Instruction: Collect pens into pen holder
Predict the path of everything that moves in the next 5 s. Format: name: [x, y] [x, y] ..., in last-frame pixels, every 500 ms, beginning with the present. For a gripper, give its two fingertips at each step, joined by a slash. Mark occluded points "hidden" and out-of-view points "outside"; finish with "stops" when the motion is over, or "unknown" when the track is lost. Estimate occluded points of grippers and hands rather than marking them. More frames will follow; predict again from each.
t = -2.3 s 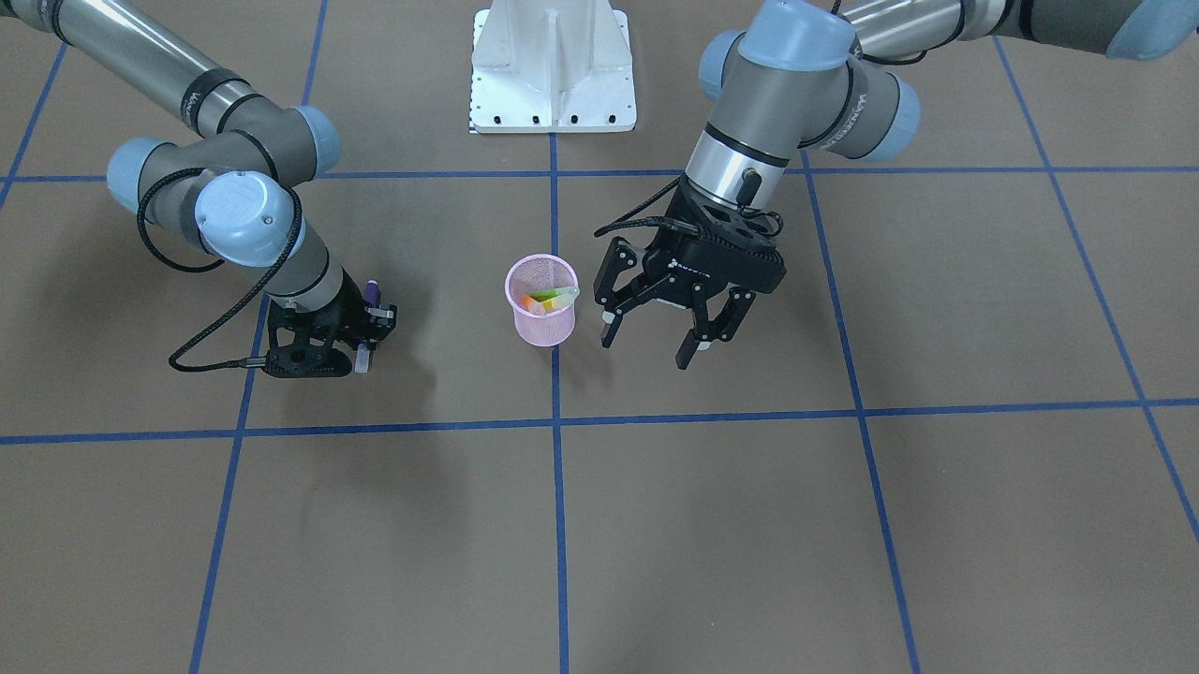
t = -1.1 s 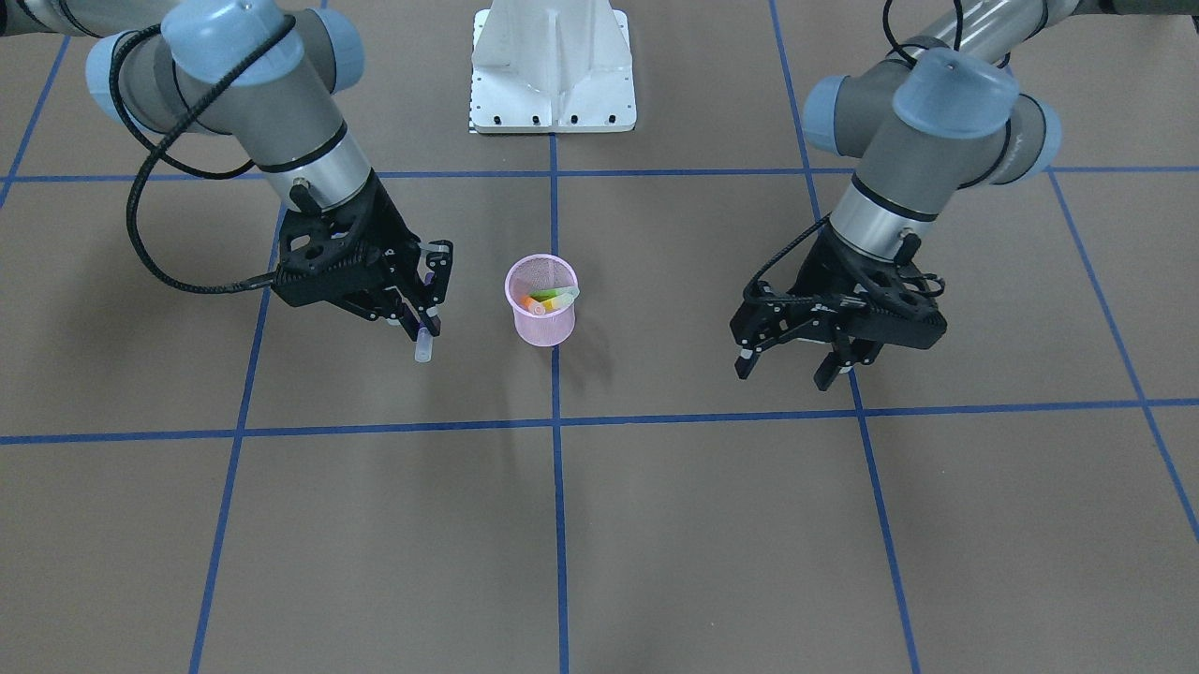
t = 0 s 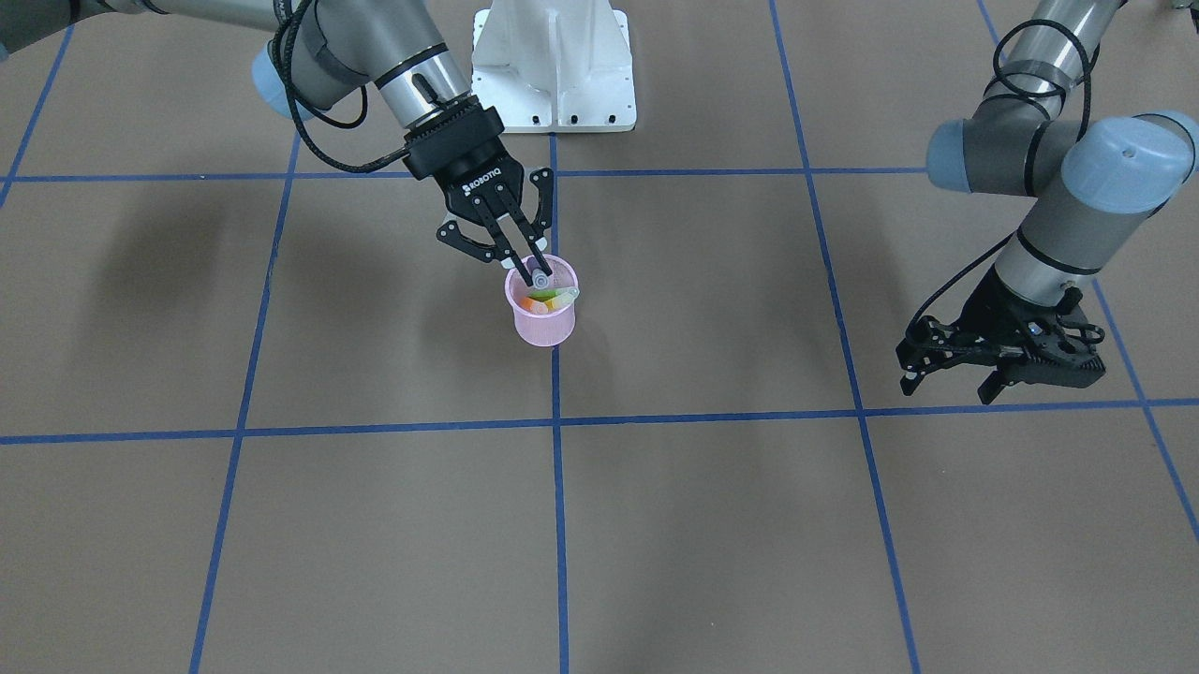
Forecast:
purple highlighter pen: [536, 273] [537, 280] [539, 287] [540, 296] [541, 307] stops
robot's left gripper: [976, 400]/[905, 391] [980, 405]/[910, 397] [982, 407]/[912, 399] [982, 408]/[912, 401] [1050, 416]/[974, 405] outside/[1134, 392] outside outside outside outside outside
robot's right gripper: [549, 277]/[536, 285] [551, 276]/[539, 283] [549, 286]/[536, 293] [567, 275]/[523, 298] [568, 249]/[499, 287] [415, 290]/[332, 318] [143, 322]/[47, 350] outside outside outside outside

